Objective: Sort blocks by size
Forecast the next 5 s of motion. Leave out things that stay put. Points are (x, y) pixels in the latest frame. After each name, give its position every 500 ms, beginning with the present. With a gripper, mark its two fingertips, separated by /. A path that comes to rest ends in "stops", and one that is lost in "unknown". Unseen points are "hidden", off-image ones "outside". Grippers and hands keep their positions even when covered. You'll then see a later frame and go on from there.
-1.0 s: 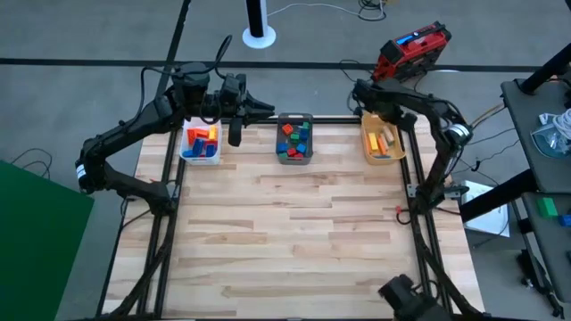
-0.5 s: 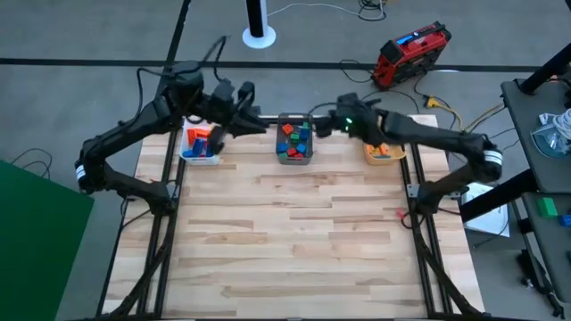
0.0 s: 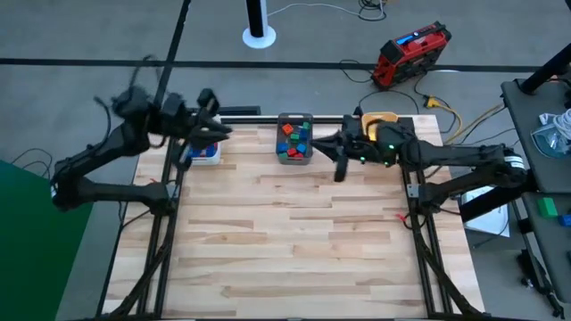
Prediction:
left gripper: (233, 130)/(229, 137) (210, 158)/(206, 165) (199, 179)/(195, 185) (192, 178)/(188, 185) (203, 175)/(201, 181) (224, 171)/(223, 177) (227, 168)/(225, 174) (215, 175)/(214, 182) (219, 183)/(217, 188) (226, 187)/(225, 192) (227, 189)/(226, 194)
right gripper: (310, 143)/(310, 141) (331, 156)/(332, 154) (355, 174)/(356, 172) (376, 184)/(377, 182) (384, 190)/(385, 188) (378, 192)/(379, 190) (374, 193)/(375, 191) stops

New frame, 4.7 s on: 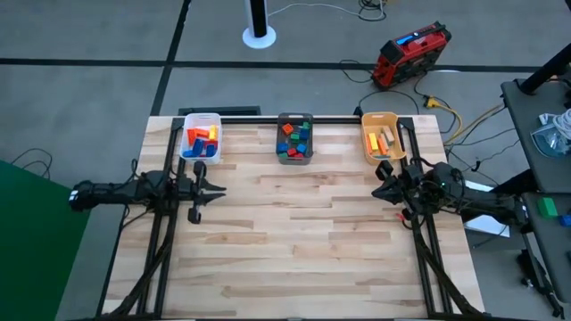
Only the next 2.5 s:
right gripper: (371, 194)/(371, 193) (371, 194)/(371, 193) (368, 199)/(369, 197) (367, 205)/(368, 204) (368, 210)/(369, 208) (369, 214)/(369, 212)

